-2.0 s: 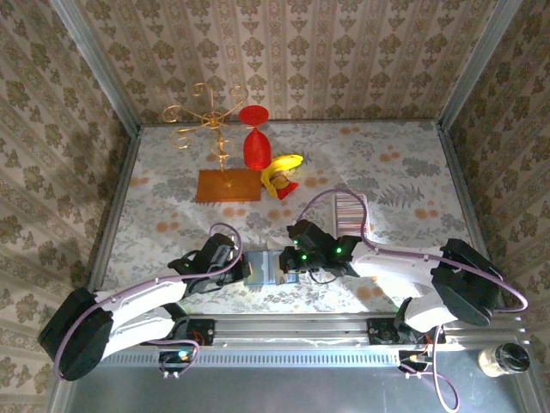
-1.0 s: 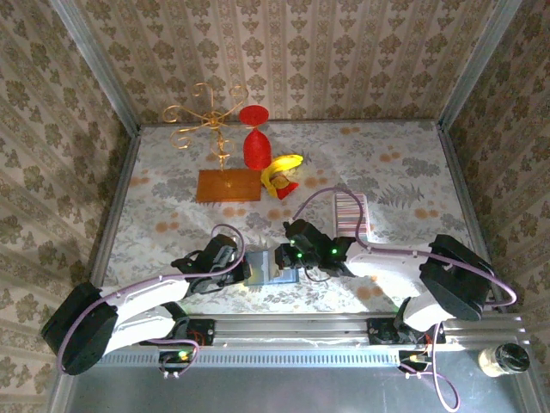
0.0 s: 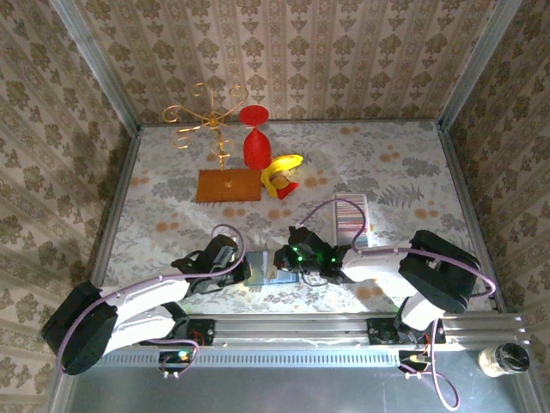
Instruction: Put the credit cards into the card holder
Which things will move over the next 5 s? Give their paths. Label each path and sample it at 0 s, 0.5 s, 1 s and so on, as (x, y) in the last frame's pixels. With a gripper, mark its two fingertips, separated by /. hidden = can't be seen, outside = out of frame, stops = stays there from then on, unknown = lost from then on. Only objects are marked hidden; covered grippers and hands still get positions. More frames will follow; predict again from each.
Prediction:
pale credit card: (272, 262) (271, 263) (271, 264) (269, 264) (268, 266) (265, 267) (264, 267) (263, 269) stops
robot's right gripper: (276, 260)/(276, 260) (275, 261)/(275, 261) (275, 260)/(275, 260) (274, 263)/(274, 263) (273, 264)/(273, 264) (271, 263)/(271, 263) (271, 265)/(271, 265) (269, 266)/(270, 266) (269, 268)/(273, 269) stops

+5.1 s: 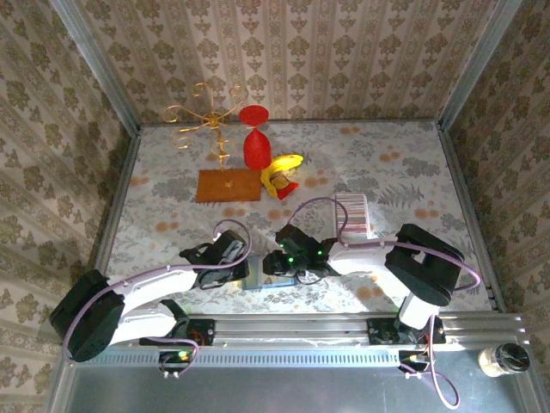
robot's left gripper: (242, 269)/(246, 269) (243, 269)/(246, 268) (243, 269)/(247, 268) (244, 268)/(247, 268) (245, 268)/(248, 268) (247, 268)/(250, 267) (248, 268)/(251, 268) (249, 270)/(253, 269) (245, 272)/(251, 271) (228, 270)/(231, 269) (210, 268)/(212, 267)
robot's right gripper: (267, 269)/(276, 270) (267, 270)/(274, 270) (268, 271)/(274, 271) (264, 271)/(267, 271) (264, 271)/(273, 271) (278, 279)/(289, 278) (281, 280)/(294, 280) (272, 276)/(285, 276) (269, 274)/(281, 275) (262, 272)/(274, 273) (248, 271)/(259, 272)

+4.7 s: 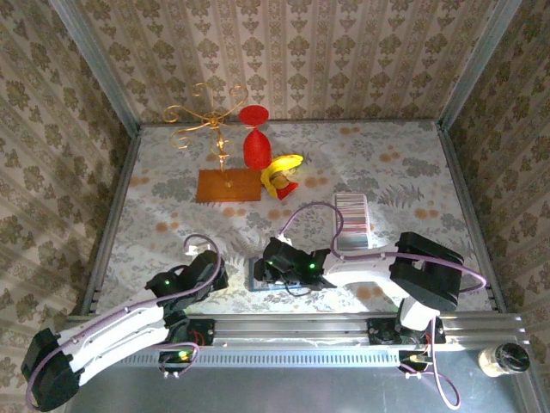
robot's left gripper: (221, 272)/(223, 271) (201, 266)/(203, 265) (168, 251)/(177, 247) (177, 248)/(190, 243) (220, 253)/(232, 250) (236, 255)/(247, 254) (236, 255)/(245, 255) (236, 256)/(245, 255) (238, 259)/(245, 258) stops
robot's right gripper: (258, 272)/(269, 273) (242, 271)/(252, 272) (220, 269)/(230, 270) (242, 230)/(252, 229) (315, 235)/(324, 216) (360, 265)/(358, 243) (354, 262)/(349, 237) (352, 256)/(347, 230) (353, 251)/(350, 237) (353, 249)/(352, 244) (354, 258)/(354, 258)

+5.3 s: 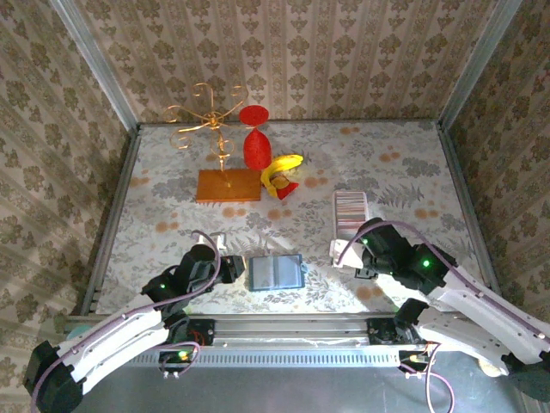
pale credit card: hidden (303, 256) (297, 258) (290, 259) (287, 260) (287, 260) (284, 263) (282, 265) (279, 266) stops
robot's left gripper: (239, 260)/(244, 259) (247, 265)/(254, 265) (247, 270)/(257, 269) (244, 271)/(256, 269) (246, 273)/(256, 272) (247, 274)/(254, 273) stops
robot's right gripper: (348, 253)/(348, 253) (309, 250)/(309, 250) (289, 260)/(289, 260) (289, 258)/(289, 258) (291, 258)/(291, 258) (292, 257)/(292, 257) (288, 262)/(288, 262) (282, 260)/(282, 260) (284, 263)/(284, 263) stops

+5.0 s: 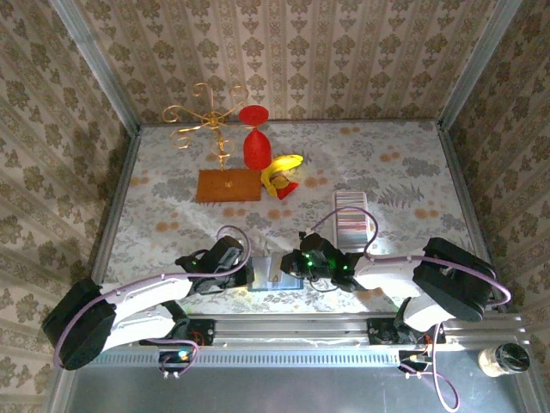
pale credit card: (277, 268) (276, 268) (273, 271) (269, 272) (268, 272) (266, 272) (266, 272) stops
robot's right gripper: (282, 266)/(282, 266) (281, 267)/(281, 267) (281, 270)/(281, 270) (279, 272)/(279, 272) (276, 270)/(277, 271) (277, 272)/(282, 273) (275, 274)/(280, 274) (269, 273)/(274, 274) (269, 271)/(277, 272) (281, 275)/(290, 276) (282, 277)/(293, 277)

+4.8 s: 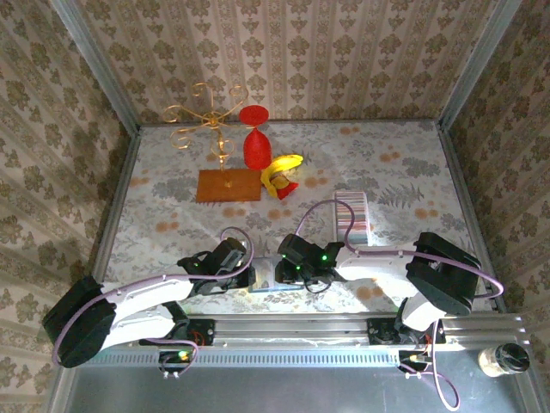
robot's left gripper: (251, 275)/(254, 275) (251, 276)/(254, 275) (252, 276)/(254, 275) (251, 276)/(254, 276) (243, 272)/(248, 271) (208, 262)/(213, 260) (184, 259)/(195, 255) (210, 257)/(225, 254) (237, 257)/(251, 256) (242, 260)/(255, 260) (242, 261)/(254, 261)
robot's right gripper: (281, 277)/(292, 277) (282, 276)/(294, 277) (280, 277)/(291, 278) (266, 273)/(277, 275) (259, 272)/(270, 274) (247, 274)/(257, 276) (220, 263)/(230, 264) (277, 227)/(290, 213) (348, 255)/(352, 230) (361, 254)/(359, 230) (356, 255)/(352, 226)

